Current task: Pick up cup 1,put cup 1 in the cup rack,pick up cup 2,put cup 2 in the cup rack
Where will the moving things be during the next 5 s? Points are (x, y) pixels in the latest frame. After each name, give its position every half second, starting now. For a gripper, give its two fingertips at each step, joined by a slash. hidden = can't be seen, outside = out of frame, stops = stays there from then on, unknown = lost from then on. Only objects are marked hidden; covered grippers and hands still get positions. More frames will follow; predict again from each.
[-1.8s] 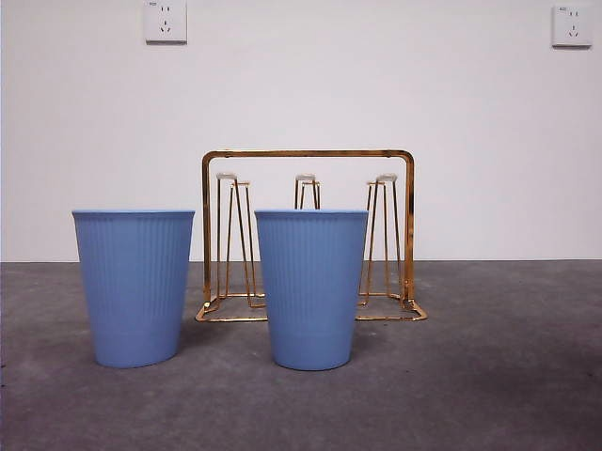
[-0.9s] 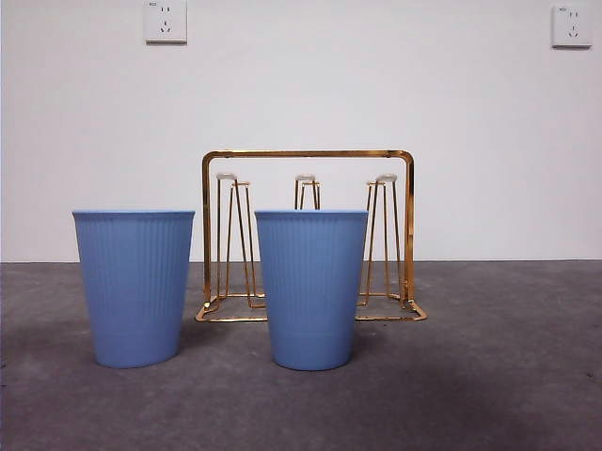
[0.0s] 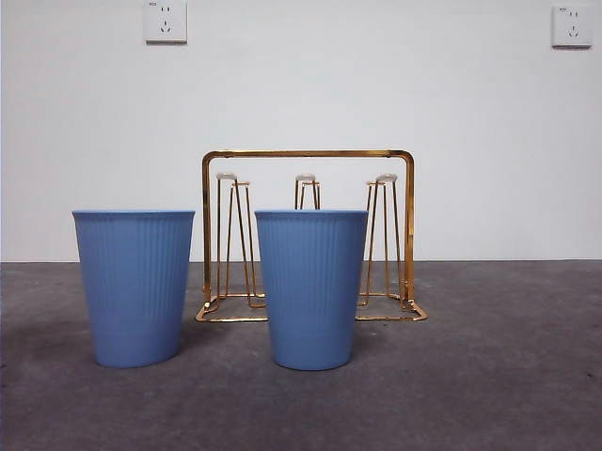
blue ribbed cup: (311, 287) (311, 287) (311, 287) (317, 285) (349, 134) hidden hidden hidden hidden hidden hidden
right gripper: outside outside (378, 89)/(451, 147) (336, 226)/(387, 240) (398, 114)/(407, 118) outside outside outside outside outside outside

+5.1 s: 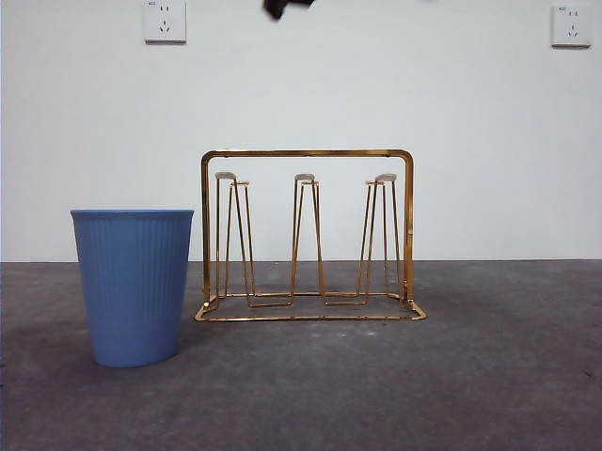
blue ribbed cup: hidden (383, 13) (387, 80) (388, 119) (387, 157) (386, 200) (388, 227) (391, 228) (385, 227) stops
left gripper: outside outside (359, 70)/(417, 59) (361, 108)/(419, 101) (362, 146)/(419, 143) (362, 188)/(418, 188) (362, 215)/(419, 216) (351, 246)/(427, 247) (351, 253)/(440, 244) (335, 39)/(423, 0) outside

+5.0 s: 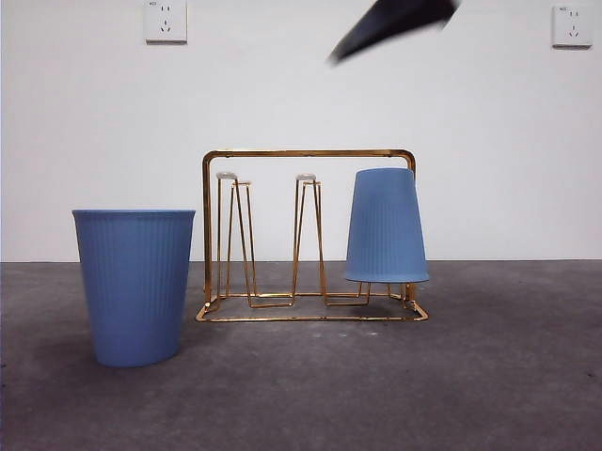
blue ribbed cup: (134, 285) (135, 285) (140, 283) (195, 169) hidden hidden hidden hidden hidden hidden hidden
right gripper: (268, 0)/(331, 61) (157, 186)/(230, 220) (169, 240)/(200, 254) (243, 148)/(251, 152) outside outside outside outside outside outside outside

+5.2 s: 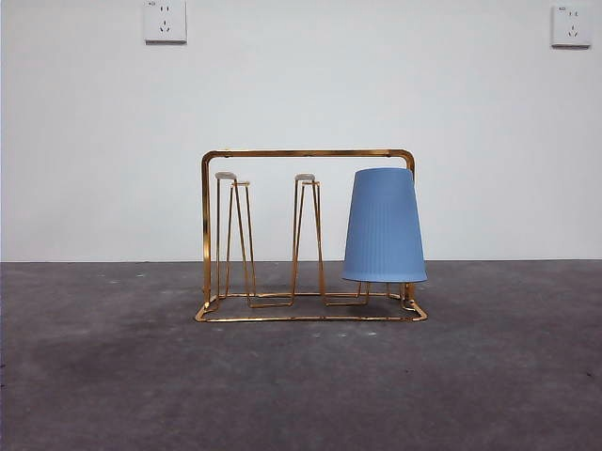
blue ribbed cup: hidden hidden (205, 44) (215, 91) (224, 130) (234, 153) (223, 183) (220, 195) (220, 218) (220, 228) (220, 228)
left gripper: outside outside (174, 29)/(250, 29) (187, 84)/(259, 87) (198, 121)/(267, 128) (209, 143)/(276, 150) (195, 175)/(265, 182) (191, 184)/(261, 194) (192, 204)/(261, 216) (184, 237)/(259, 248) (156, 221)/(243, 220)

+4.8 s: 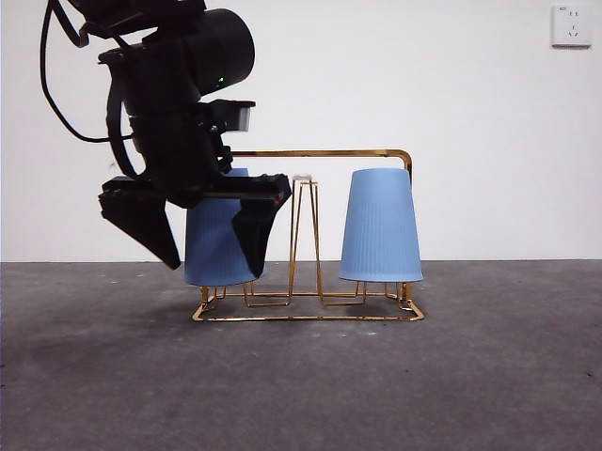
left gripper: (175, 269)/(257, 277) (133, 161)/(225, 149) (100, 76)/(200, 47) outside outside outside outside outside outside outside outside

